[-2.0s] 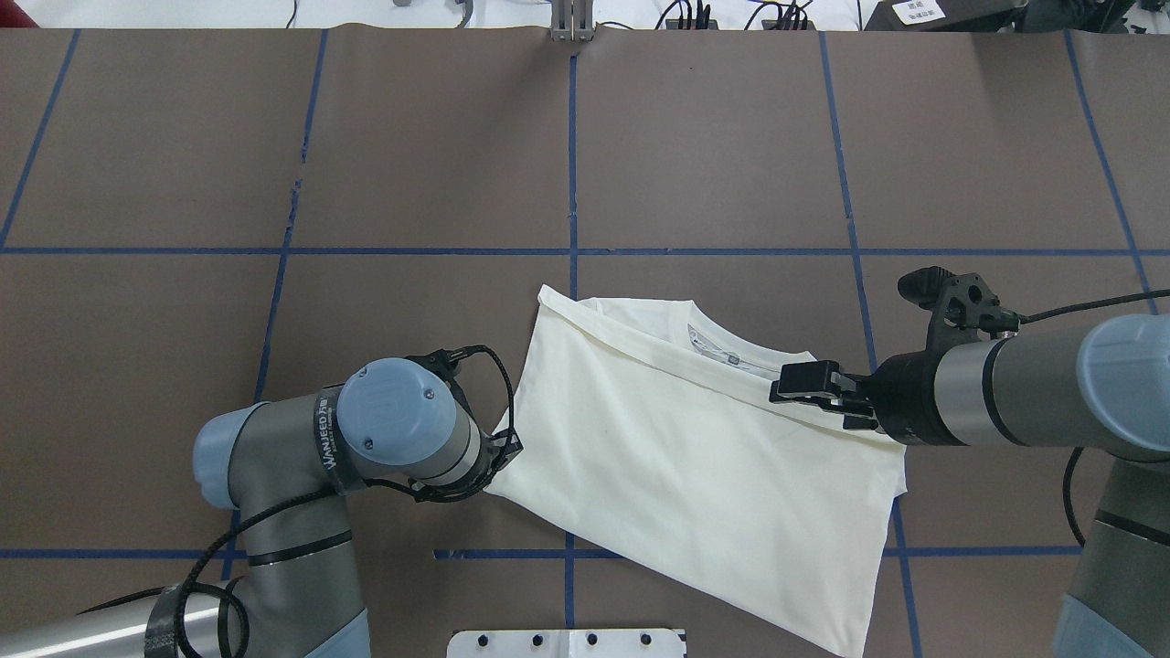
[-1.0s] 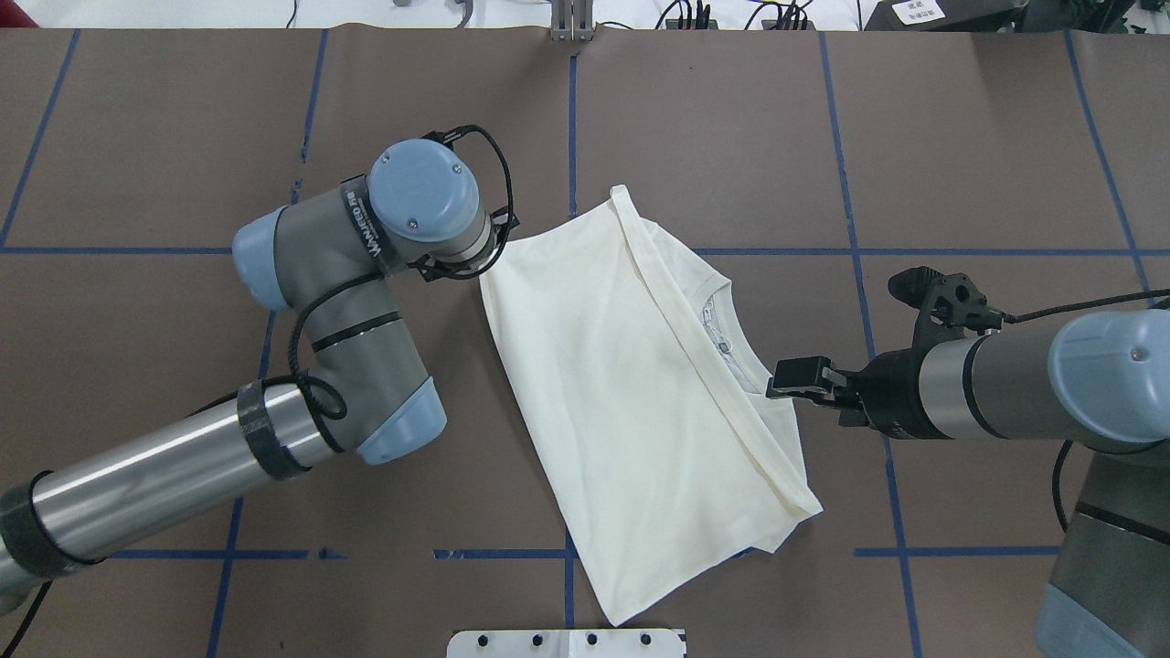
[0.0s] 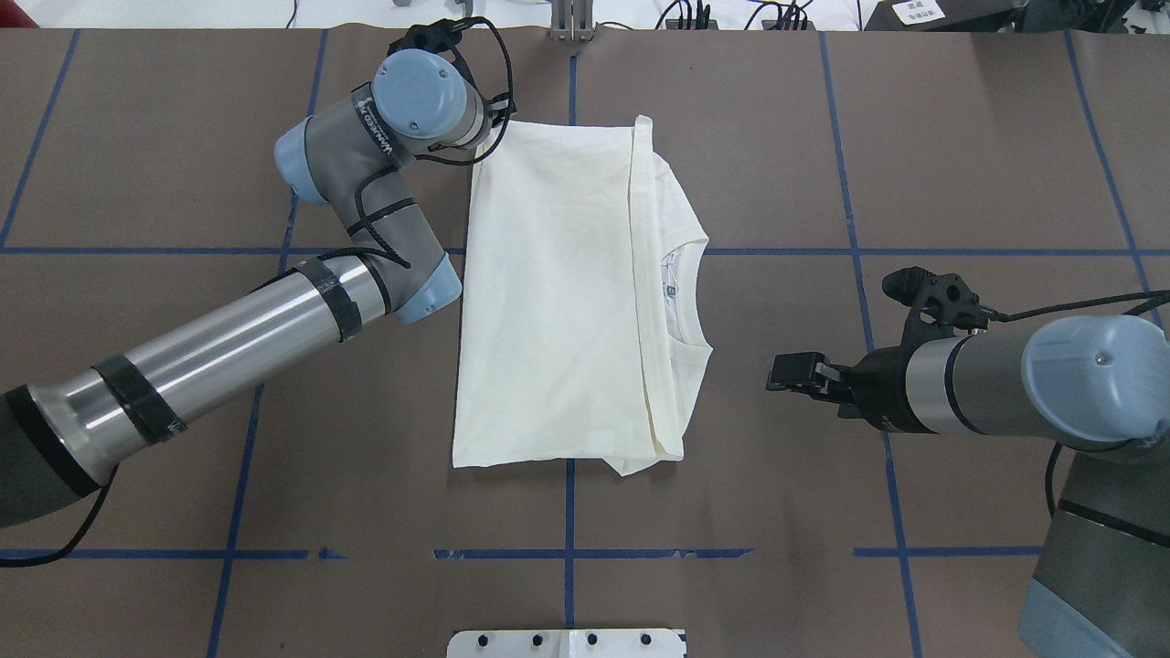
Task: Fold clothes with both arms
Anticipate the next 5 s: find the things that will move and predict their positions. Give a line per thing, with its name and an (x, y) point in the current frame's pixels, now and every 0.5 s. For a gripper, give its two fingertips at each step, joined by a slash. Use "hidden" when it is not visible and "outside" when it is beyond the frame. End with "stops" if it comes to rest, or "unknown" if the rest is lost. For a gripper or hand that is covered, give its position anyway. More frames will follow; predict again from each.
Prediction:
robot's left gripper: (480, 130)/(482, 129) (449, 119)/(476, 110) (406, 124)/(466, 109) (373, 159)/(440, 143) (340, 207)/(413, 190) (335, 230)/(408, 213) (332, 239)/(404, 221) (340, 255)/(413, 239) (359, 274)/(431, 257) (365, 278)/(437, 260) (361, 299)/(431, 279)
robot's right gripper: (771, 382)/(837, 407) (756, 377)/(822, 401) (741, 375)/(807, 395) (701, 372)/(771, 383) (638, 399)/(708, 403) (637, 427)/(705, 425) (650, 433)/(717, 428) (666, 427)/(734, 419) (703, 409)/(771, 398) (706, 365)/(776, 355) (674, 326)/(745, 317)

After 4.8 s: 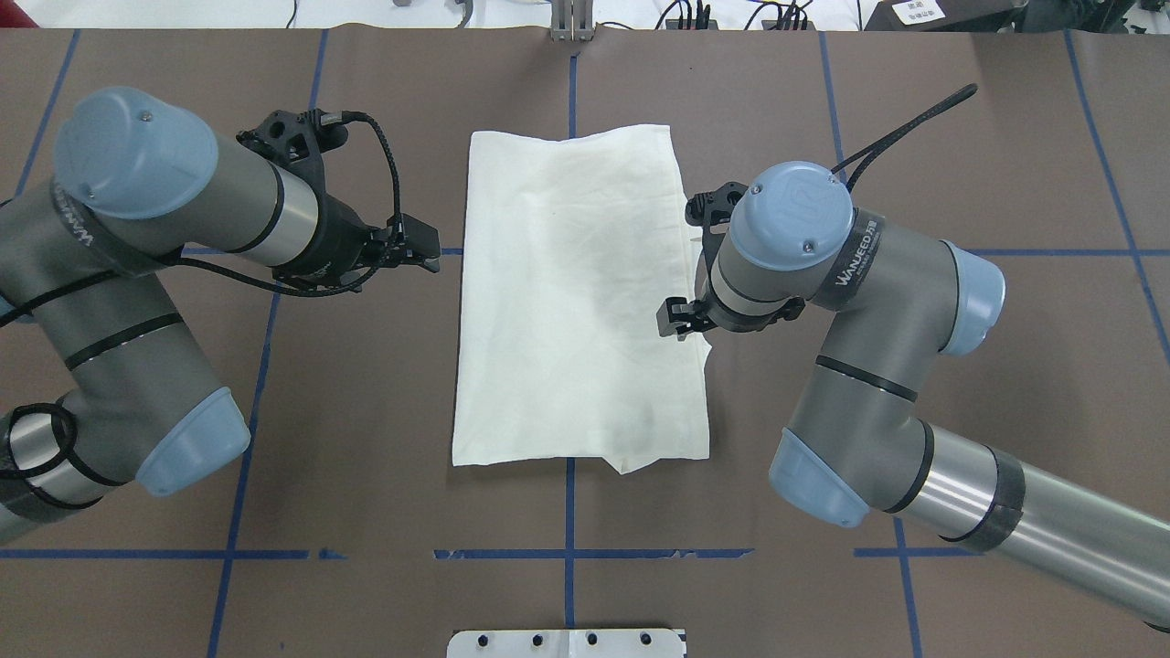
robot's left gripper: (363, 285)/(434, 267) (363, 345)/(428, 319) (403, 447)/(466, 412) (428, 476)/(488, 443) (426, 468)/(484, 434) (431, 469)/(488, 433) (436, 471)/(492, 433) (434, 477)/(490, 439) (440, 478)/(486, 445) (467, 461)/(468, 460) (473, 456)/(474, 455)

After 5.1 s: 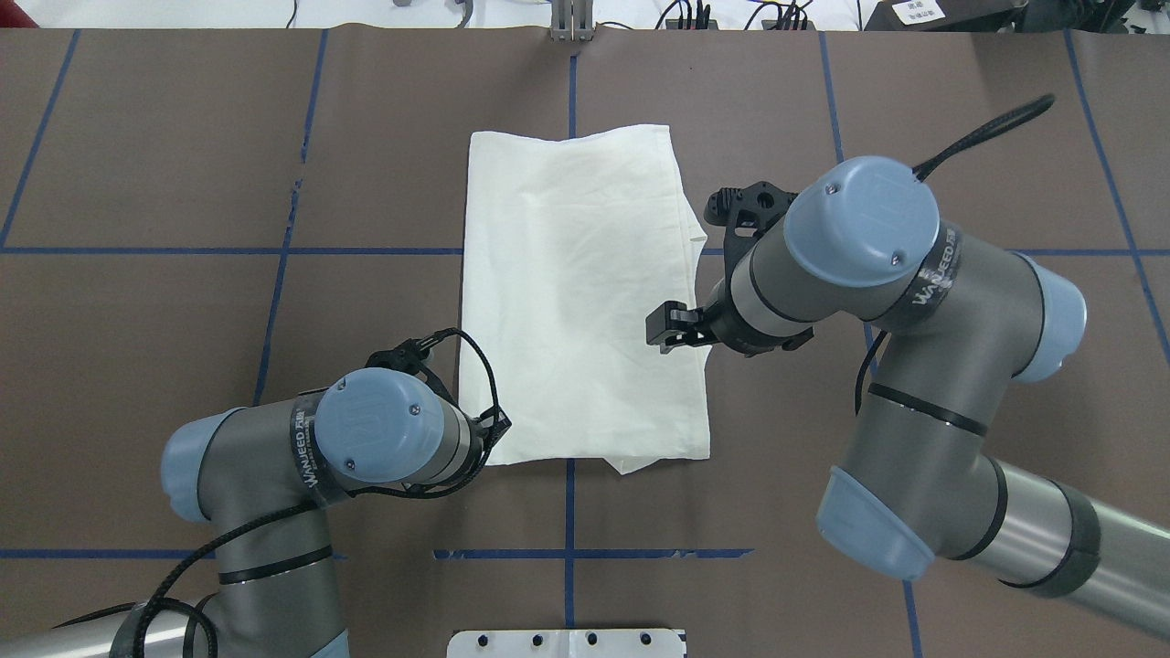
cream t-shirt: (580, 300) (580, 300) (580, 300) (580, 300) (580, 300) (580, 300) (580, 301) (581, 308) (575, 346) (570, 366) (570, 348)
robot's left gripper: (473, 455)/(475, 454) (472, 451)/(473, 450) (472, 451)/(474, 450) (471, 449)/(473, 448) (470, 448)/(471, 447) (469, 448)/(471, 447) (470, 449)/(471, 448) (468, 449)/(470, 448) (448, 486)/(450, 485) (449, 543)/(451, 542) (444, 436)/(446, 435)
robot's right gripper: (659, 359)/(736, 368) (640, 425)/(710, 456) (654, 447)/(719, 479) (644, 441)/(707, 474) (643, 440)/(704, 473) (646, 440)/(692, 465) (660, 444)/(669, 449) (653, 436)/(654, 437) (661, 477)/(663, 478) (656, 515)/(658, 516) (657, 396)/(659, 397)

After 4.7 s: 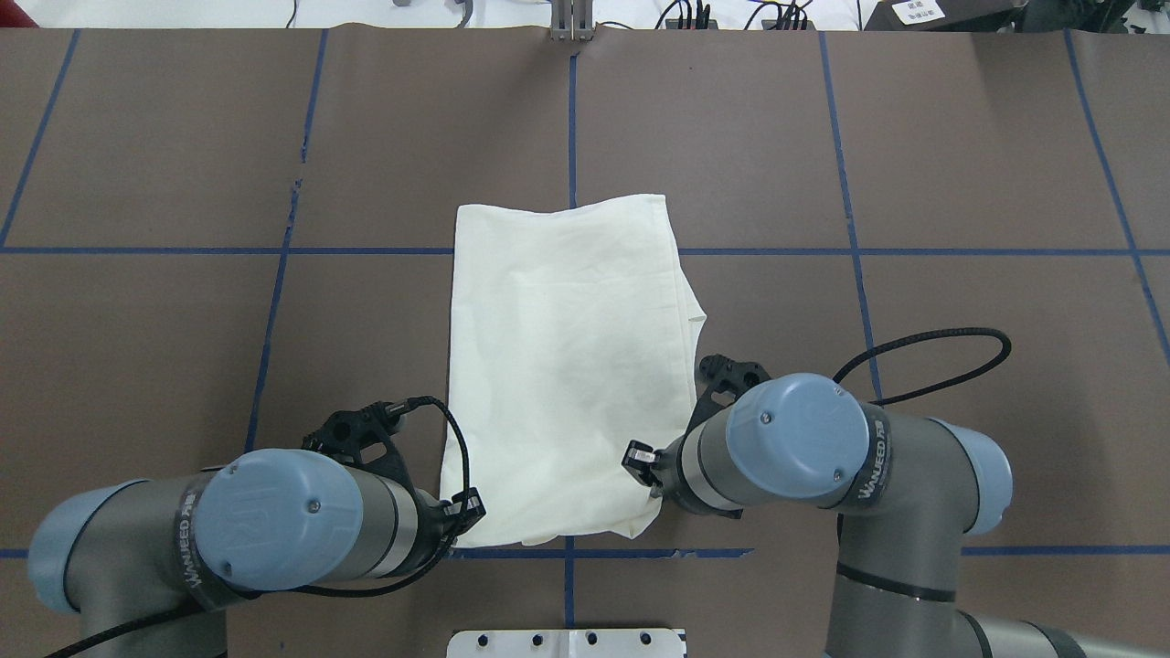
cream t-shirt: (569, 371) (571, 333) (574, 294) (573, 276) stops
robot's left gripper: (448, 523)/(450, 522) (449, 361)/(450, 360) (464, 226)/(465, 225) (468, 191)/(470, 191) (414, 156)/(452, 141) (411, 161)/(465, 138) (466, 228)/(514, 197) (490, 269)/(536, 236) (494, 295)/(543, 267) (467, 333)/(518, 308) (458, 357)/(508, 334)
robot's right gripper: (658, 478)/(660, 479) (649, 343)/(651, 344) (626, 232)/(627, 233) (634, 213)/(636, 214) (645, 172)/(682, 193) (690, 112)/(749, 141) (726, 92)/(788, 116) (730, 88)/(792, 112) (732, 84)/(794, 109) (736, 77)/(798, 102) (736, 74)/(798, 99)

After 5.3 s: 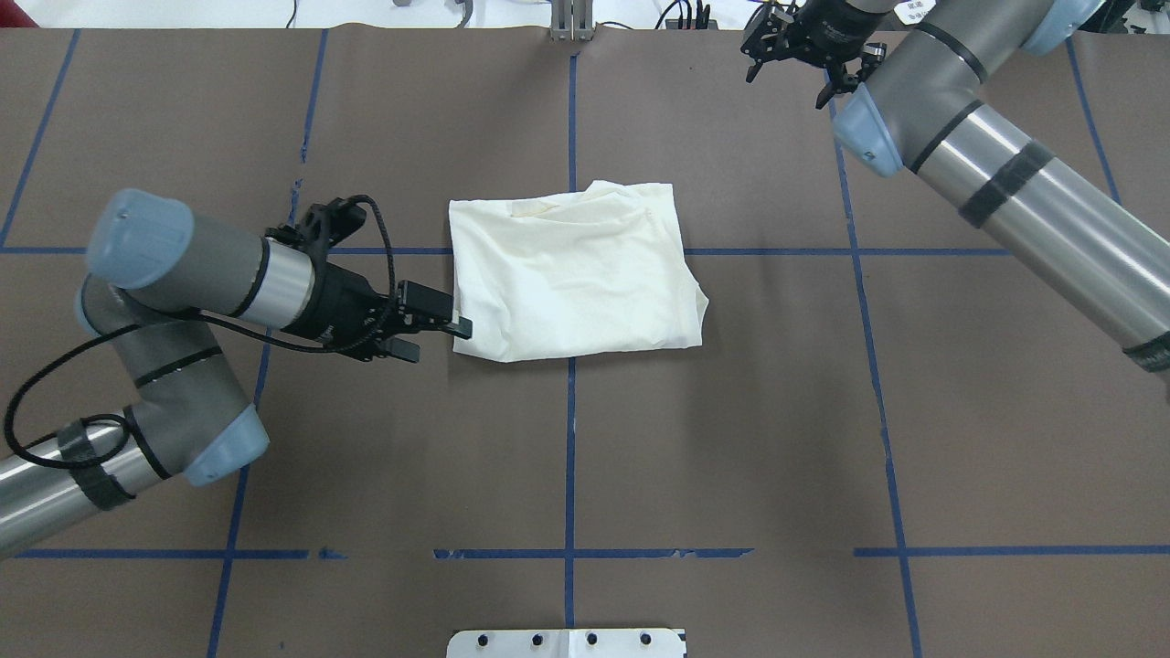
robot's left gripper: (421, 352)/(470, 331) (235, 232)/(282, 225) outside/(59, 117) outside outside outside outside outside outside outside outside
robot's right gripper: (753, 80)/(817, 104) (892, 110)/(958, 120) (1057, 151)/(1125, 144) outside outside outside outside outside outside stops

